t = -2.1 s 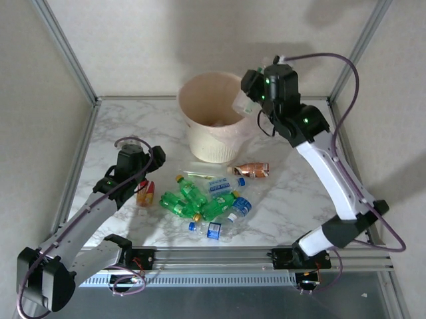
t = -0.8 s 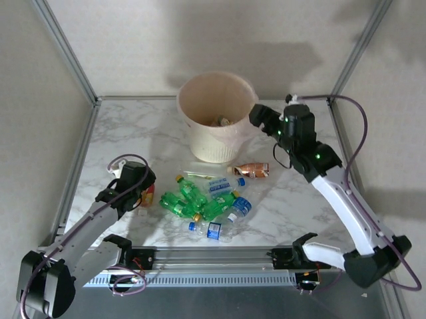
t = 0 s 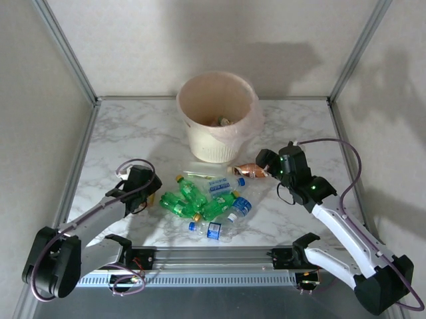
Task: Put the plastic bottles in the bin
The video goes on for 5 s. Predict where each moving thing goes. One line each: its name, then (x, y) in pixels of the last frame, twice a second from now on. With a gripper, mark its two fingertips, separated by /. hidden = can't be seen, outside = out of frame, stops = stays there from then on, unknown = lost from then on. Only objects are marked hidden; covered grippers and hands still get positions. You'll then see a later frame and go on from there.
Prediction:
bottle with red and yellow label: (145, 195) (146, 195) (146, 194) (142, 172) (165, 146) (188, 120) (208, 98) (214, 98) (219, 123) stops
robot's left gripper: (136, 192)/(153, 180) (138, 193)/(152, 183) (138, 192)/(150, 183) (135, 168)/(146, 159) (139, 129)/(149, 120) (177, 80)/(186, 71) (201, 87)/(212, 78) (200, 87)/(214, 77) (191, 84)/(210, 72) (152, 110)/(172, 100) (141, 163)/(160, 153)
robot's right gripper: (262, 155)/(281, 167) (262, 163)/(279, 174) (264, 164)/(280, 175) (266, 165)/(282, 176) (267, 167)/(283, 178) (268, 168)/(285, 179) (270, 170)/(286, 181) (269, 169)/(286, 181) (269, 169)/(286, 182) (264, 171)/(282, 184) (253, 186)/(271, 197)

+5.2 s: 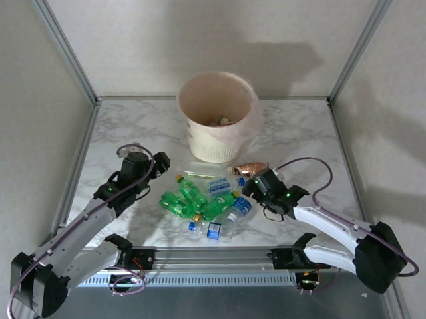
blue-label bottle with white cap: (243, 205) (243, 205) (243, 205) (245, 204) (246, 196) (242, 157) (237, 119) (230, 95) (219, 105) (208, 116) (206, 118)
robot's left gripper: (144, 167)/(162, 156) (149, 169)/(166, 159) (150, 171)/(166, 160) (150, 173)/(166, 163) (150, 174)/(166, 163) (150, 174)/(166, 163) (151, 176)/(166, 165) (151, 176)/(166, 165) (151, 176)/(166, 166) (149, 177)/(165, 166) (154, 190)/(170, 178)
robot's right gripper: (248, 190)/(266, 201) (243, 193)/(262, 203) (243, 194)/(259, 203) (244, 194)/(257, 201) (248, 188)/(260, 196) (253, 165)/(265, 172) (240, 108)/(254, 114) (233, 75)/(249, 81) (221, 81)/(241, 88) (238, 96)/(259, 103) (255, 141)/(275, 149)

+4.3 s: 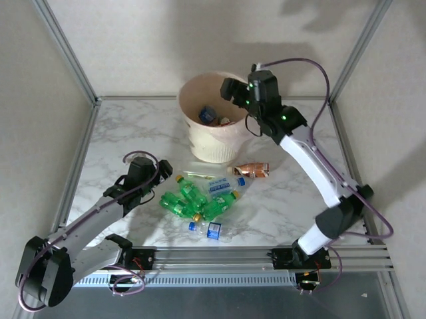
green bottle with yellow cap: (178, 206) (178, 206) (178, 206) (178, 206) (178, 206) (177, 209) (174, 208) (179, 181) (188, 136) (197, 102) (208, 108)
robot's left gripper: (150, 176)/(166, 166) (155, 185)/(172, 175) (154, 198)/(169, 185) (160, 207)/(176, 196) (163, 207)/(178, 195) (162, 207)/(177, 196) (162, 205)/(174, 196) (159, 187)/(169, 178) (168, 136)/(178, 127) (185, 82)/(196, 72) (193, 85)/(207, 74)
robot's right gripper: (227, 84)/(248, 92) (251, 126)/(271, 134) (259, 157)/(278, 166) (261, 166)/(279, 175) (261, 170)/(279, 180) (260, 173)/(278, 183) (260, 175)/(278, 184) (260, 176)/(278, 185) (260, 176)/(277, 185) (259, 178)/(276, 187) (259, 179)/(277, 189)

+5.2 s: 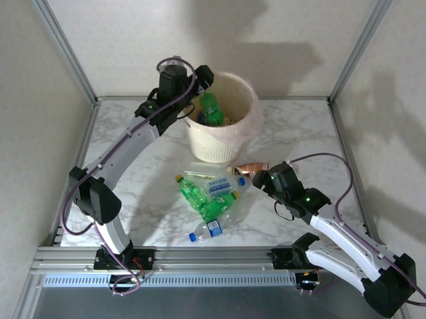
green bottle with yellow cap: (212, 110) (206, 121) stops
clear square bottle: (203, 171) (203, 171) (203, 171) (203, 171) (203, 171) (203, 171) (203, 171) (199, 171) (189, 171) (182, 171) (182, 171)
brown coffee bottle: (250, 170) (250, 170) (250, 170) (250, 170) (250, 170) (250, 170) (250, 170) (246, 171) (235, 171) (226, 171) (226, 171)
robot's left gripper: (192, 84)/(208, 72) (175, 95)/(191, 84) (149, 155)/(165, 145) (149, 167)/(164, 156) (146, 167)/(160, 156) (144, 168)/(159, 157) (143, 168)/(157, 157) (142, 170)/(156, 158) (142, 172)/(157, 158) (147, 176)/(159, 161) (150, 178)/(158, 165)
robot's right gripper: (259, 178)/(277, 188) (253, 166)/(272, 178) (243, 173)/(259, 182) (235, 177)/(251, 185) (235, 172)/(241, 176) (257, 162)/(264, 167) (280, 160)/(285, 165) (271, 167)/(276, 170) (257, 170)/(262, 174) (253, 169)/(264, 175) (263, 167)/(276, 175)

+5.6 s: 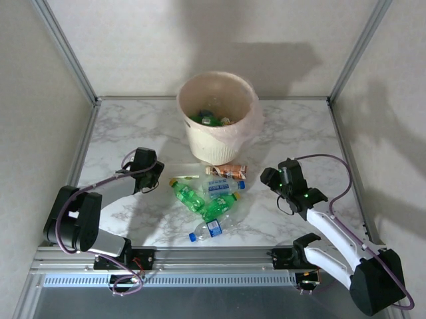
clear square bottle: (182, 171) (181, 169) (180, 167) (197, 149) (213, 119) (218, 96) (216, 108) (218, 112) stops
robot's left gripper: (155, 176)/(159, 167) (153, 175)/(155, 168) (151, 166)/(154, 161) (169, 152)/(173, 148) (181, 104)/(184, 99) (187, 83)/(190, 77) (184, 89)/(192, 76) (161, 107)/(172, 97) (153, 166)/(165, 157) (157, 181)/(168, 172) (164, 184)/(174, 174)
robot's right gripper: (266, 174)/(277, 181) (267, 175)/(278, 182) (268, 175)/(279, 182) (269, 176)/(280, 183) (271, 178)/(281, 185) (272, 176)/(283, 183) (271, 172)/(285, 181) (262, 174)/(279, 182) (238, 187)/(257, 191) (237, 189)/(255, 194) (237, 189)/(255, 194)

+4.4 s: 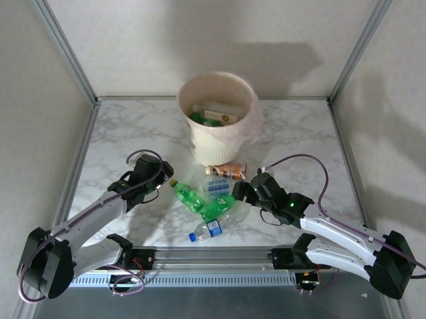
green bottle with yellow cap: (188, 196) (188, 196) (188, 196) (188, 196) (188, 192) (191, 177) (193, 173) (195, 170) (197, 165) (208, 127) (218, 90)
robot's left gripper: (156, 178)/(167, 168) (163, 183)/(173, 174) (166, 186)/(175, 178) (171, 186)/(177, 180) (171, 182)/(175, 177) (175, 160)/(179, 156) (180, 157)/(184, 152) (183, 152)/(186, 147) (181, 152)/(188, 143) (156, 136)/(170, 123) (165, 157)/(183, 152)
robot's right gripper: (237, 189)/(255, 194) (237, 189)/(255, 194) (237, 190)/(255, 195) (237, 190)/(255, 195) (235, 187)/(252, 192) (221, 179)/(238, 181) (199, 179)/(215, 177) (189, 184)/(204, 181) (192, 181)/(202, 179) (196, 147)/(209, 145) (210, 101)/(225, 103)

